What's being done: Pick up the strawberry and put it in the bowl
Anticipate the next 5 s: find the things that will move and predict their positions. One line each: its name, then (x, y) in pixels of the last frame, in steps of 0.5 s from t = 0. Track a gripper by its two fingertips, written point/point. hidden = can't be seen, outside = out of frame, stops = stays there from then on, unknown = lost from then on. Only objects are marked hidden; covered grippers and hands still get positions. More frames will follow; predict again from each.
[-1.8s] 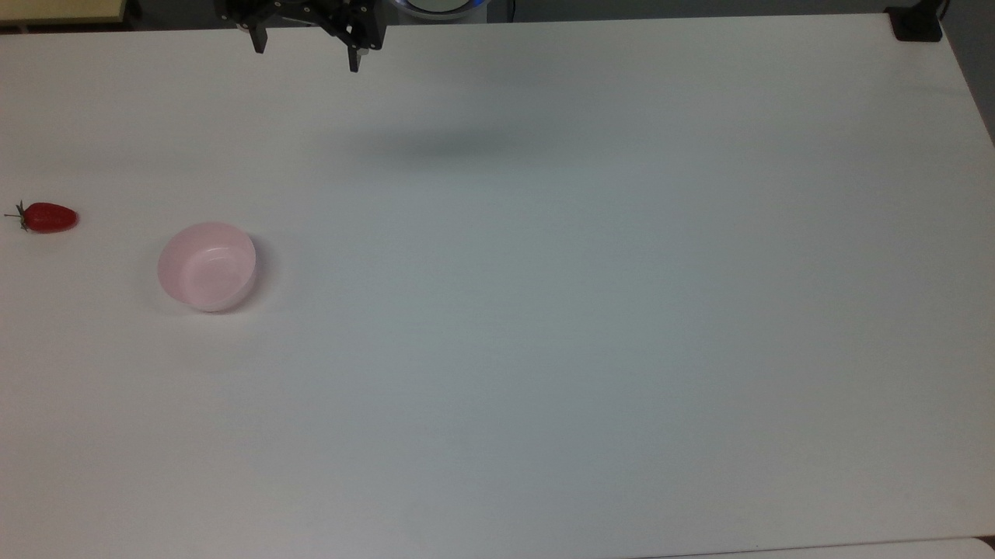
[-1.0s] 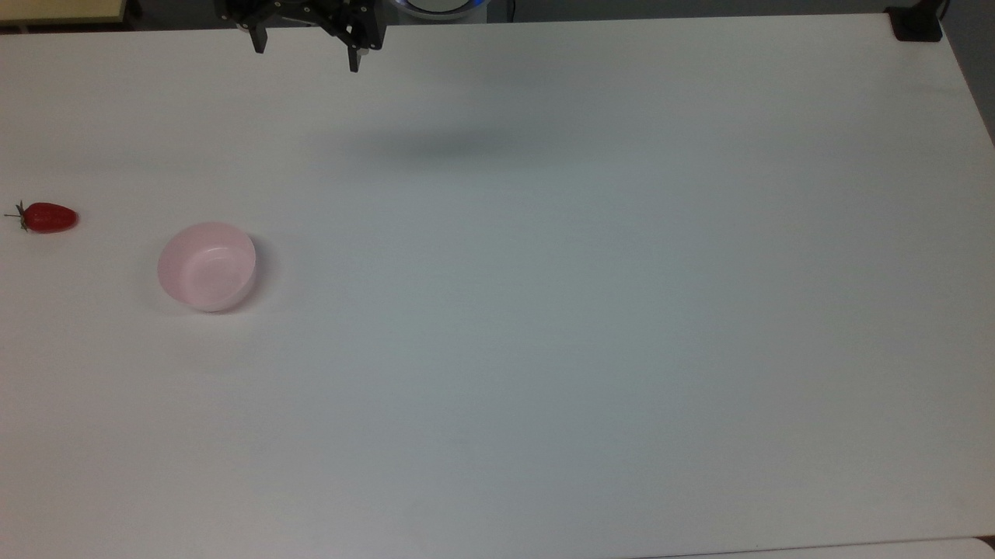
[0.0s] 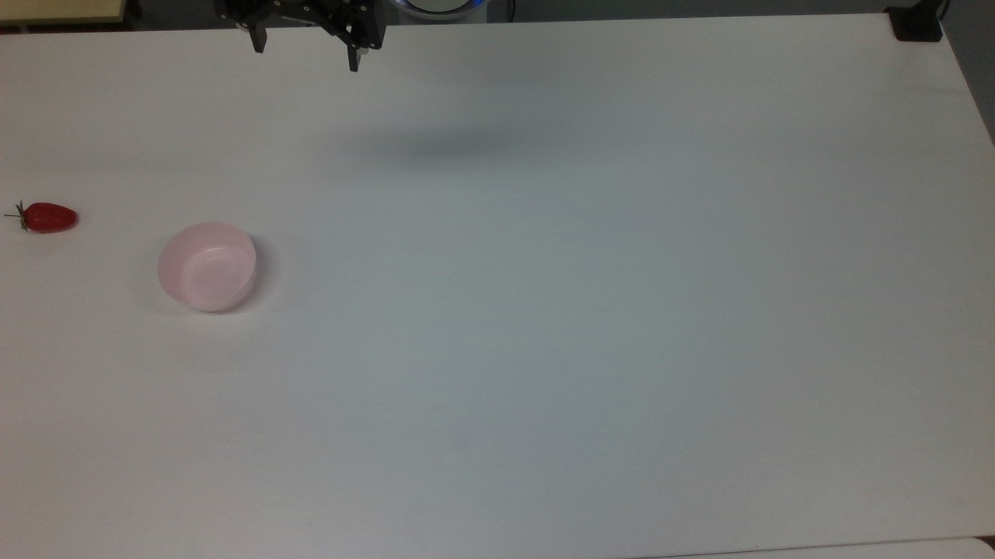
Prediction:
gripper: (263, 48)/(348, 64) (263, 48)/(348, 64) (263, 48)/(348, 64) (264, 48)/(349, 64) (212, 38)/(296, 56) (89, 35)/(167, 57) (21, 100)/(82, 130) (9, 144)/(45, 182) (11, 183)/(35, 222) (32, 210)/(53, 244) (36, 227)/(47, 244)

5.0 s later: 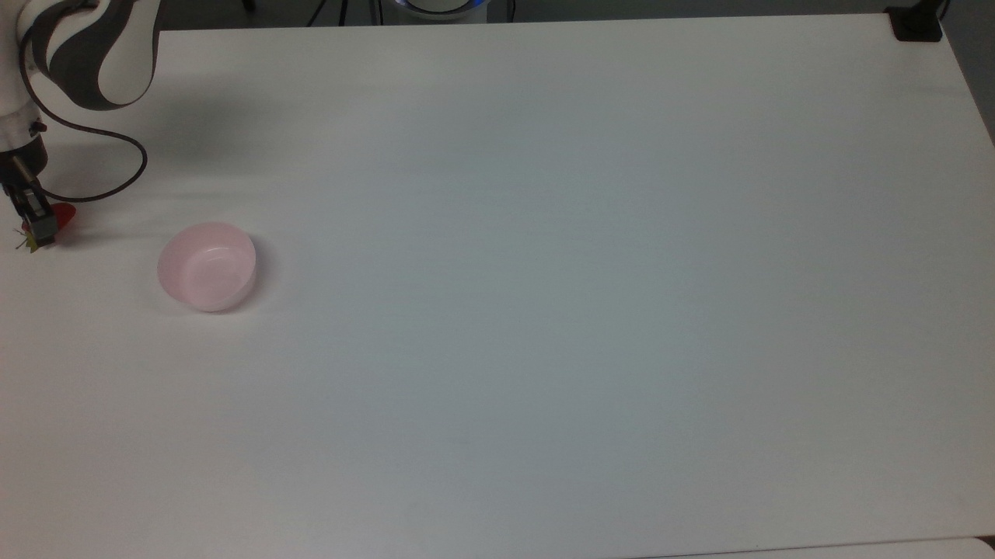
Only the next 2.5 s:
red strawberry: (50, 224) (68, 225) (174, 254) (224, 259) stops
gripper: (35, 227)/(46, 244) (51, 230)/(64, 247) (160, 265)/(180, 283) (160, 219)/(212, 258) (273, 146)/(346, 173) (345, 62)/(428, 80)

